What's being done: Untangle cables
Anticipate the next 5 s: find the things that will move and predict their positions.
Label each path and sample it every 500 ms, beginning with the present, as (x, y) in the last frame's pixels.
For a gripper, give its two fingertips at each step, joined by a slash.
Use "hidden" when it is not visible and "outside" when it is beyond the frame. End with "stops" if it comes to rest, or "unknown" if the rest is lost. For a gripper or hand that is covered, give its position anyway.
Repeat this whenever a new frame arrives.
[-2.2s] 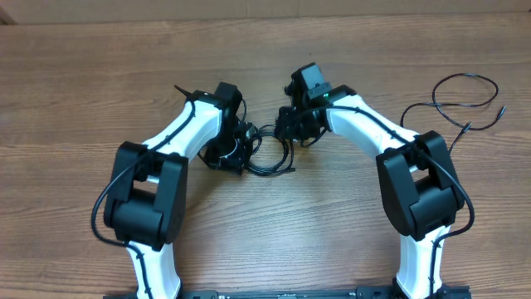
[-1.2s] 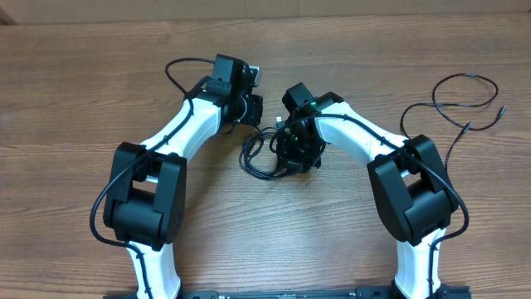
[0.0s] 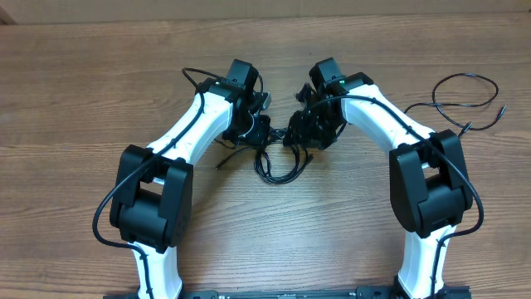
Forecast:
coiled black cable: (276, 156) (276, 156) (269, 146) (266, 145) (264, 145) (262, 145) (261, 144) (259, 144) stops
robot's left gripper: (257, 142)/(265, 143) (256, 141)/(265, 142) (254, 129)/(254, 129) (249, 126)/(250, 126) (249, 126)/(249, 126) (249, 126)/(249, 126) (246, 127)/(247, 127) (244, 127)/(244, 127) stops
robot's right gripper: (285, 144)/(299, 145) (285, 161)/(303, 161) (274, 146)/(284, 143) (254, 143)/(261, 139) (256, 145)/(263, 141) (255, 147)/(261, 142) (253, 148)/(259, 144) (253, 146)/(253, 146) (251, 148)/(254, 146) (256, 148)/(256, 148) (263, 120)/(263, 119)

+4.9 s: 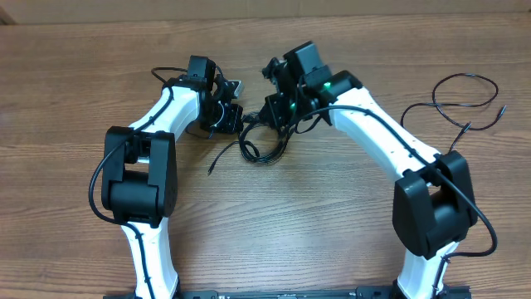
coiled black cable: (260, 140) (261, 142) (263, 144) (263, 144) (264, 143) (260, 137) (255, 133) (256, 134) (252, 147) (248, 157) (247, 158)
robot's left gripper: (241, 127)/(241, 127) (241, 127)/(241, 127) (243, 131)/(247, 132) (244, 130)/(248, 131) (245, 127)/(248, 128) (242, 118)/(245, 119) (216, 122)/(216, 122) (221, 129)/(227, 129) (227, 123)/(237, 122) (225, 123)/(237, 122) (236, 131)/(249, 135)
robot's right gripper: (262, 117)/(262, 117) (252, 144)/(258, 141) (252, 151)/(260, 147) (254, 150)/(259, 147) (257, 148)/(257, 148) (252, 141)/(252, 141) (289, 101)/(289, 101) (275, 121)/(275, 121) (265, 155)/(265, 155) (249, 166)/(250, 166) (253, 162)/(259, 162)

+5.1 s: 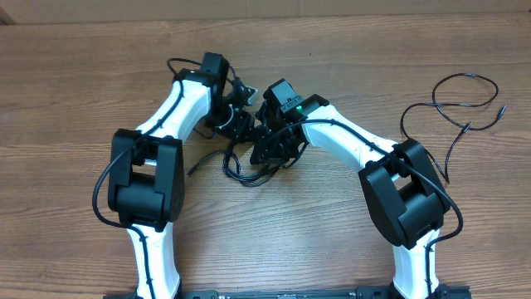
coiled black cable: (247, 159) (249, 157) (251, 156) (253, 155) (255, 154) (254, 154) (253, 152) (254, 151) (256, 148) (258, 145) (260, 146)
robot's left gripper: (239, 133)/(253, 138) (241, 136)/(241, 136) (240, 137)/(240, 137) (239, 130)/(239, 130) (242, 134)/(242, 134) (242, 134)/(242, 134) (236, 136)/(237, 136) (235, 136)/(236, 136) (250, 121)/(250, 121) stops
robot's right gripper: (253, 162)/(259, 162) (247, 160)/(259, 159) (246, 155)/(253, 153) (245, 158)/(252, 155) (246, 161)/(253, 158) (249, 164)/(249, 164) (257, 150)/(257, 150) (262, 142)/(264, 141) (258, 143)/(263, 141) (252, 153)/(259, 147) (253, 153)/(259, 145)

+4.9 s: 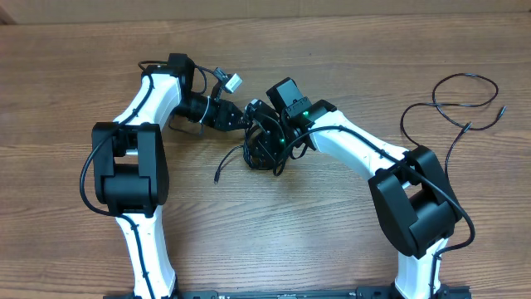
coiled black cable: (260, 145) (261, 146) (260, 145) (258, 144) (259, 143) (258, 143) (257, 144) (255, 143) (252, 141) (253, 141) (253, 135)
robot's left gripper: (252, 123)/(252, 123) (253, 124)/(253, 124) (246, 129)/(246, 129) (239, 132)/(239, 132) (247, 128)/(247, 128) (235, 128)/(236, 128) (242, 126)/(242, 126) (247, 121)/(247, 121) (247, 120)/(247, 120) (233, 131)/(234, 131) (225, 140)/(226, 140)
robot's right gripper: (252, 153)/(260, 145) (256, 151)/(256, 151) (267, 141)/(267, 141) (276, 134)/(276, 134) (264, 145)/(269, 138) (253, 154)/(259, 142) (247, 155)/(253, 143) (247, 153)/(251, 143) (240, 151)/(241, 148) (257, 148)/(257, 148) (263, 132)/(263, 132)

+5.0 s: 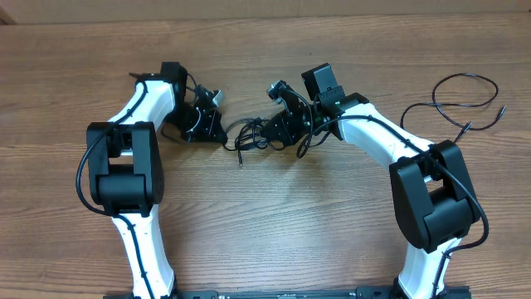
coiled black cable: (253, 135) (263, 132) (266, 130) (268, 129) (270, 127) (271, 125) (273, 130) stops
robot's left gripper: (225, 140)/(226, 140) (214, 110)/(226, 107) (253, 120)/(262, 121) (252, 121)/(261, 122) (257, 125)/(257, 125) (259, 121)/(260, 121) (262, 126)/(262, 126) (264, 126)/(264, 126) (261, 126)/(261, 126) (258, 127)/(258, 127) (266, 130)/(266, 130)
robot's right gripper: (263, 132)/(263, 132) (270, 132)/(270, 132) (269, 132)/(269, 132) (268, 131)/(268, 131) (268, 128)/(268, 128) (268, 128)/(273, 126) (271, 128)/(276, 126) (271, 130)/(271, 130) (275, 125)/(275, 125) (304, 105)/(304, 104) (272, 130)/(282, 123)

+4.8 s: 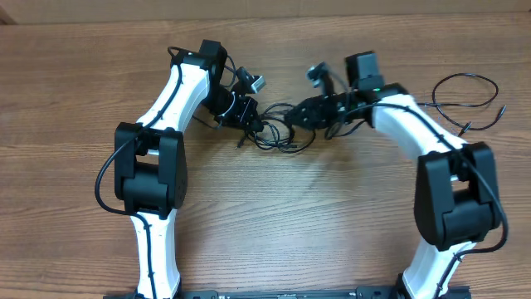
coiled black cable: (277, 130) (274, 135) (273, 130) (271, 128) (270, 130) (269, 127) (270, 123) (266, 130) (265, 132) (266, 136) (267, 140)
robot's left gripper: (262, 128)/(262, 128) (266, 131)/(266, 131) (267, 131)/(267, 131) (269, 132)/(269, 132) (271, 133)/(271, 133) (273, 132)/(273, 131) (273, 132)/(273, 132) (262, 139)/(262, 139) (260, 141)/(260, 141) (261, 147)/(261, 147) (263, 149)/(263, 149)
robot's right gripper: (287, 118)/(294, 115) (273, 131)/(281, 125) (279, 129)/(283, 126) (280, 129)/(285, 125) (279, 129)/(285, 124) (276, 124)/(282, 120) (277, 110)/(280, 109) (284, 103)/(291, 102) (279, 129)/(290, 123) (279, 140)/(284, 131) (276, 141)/(281, 131)

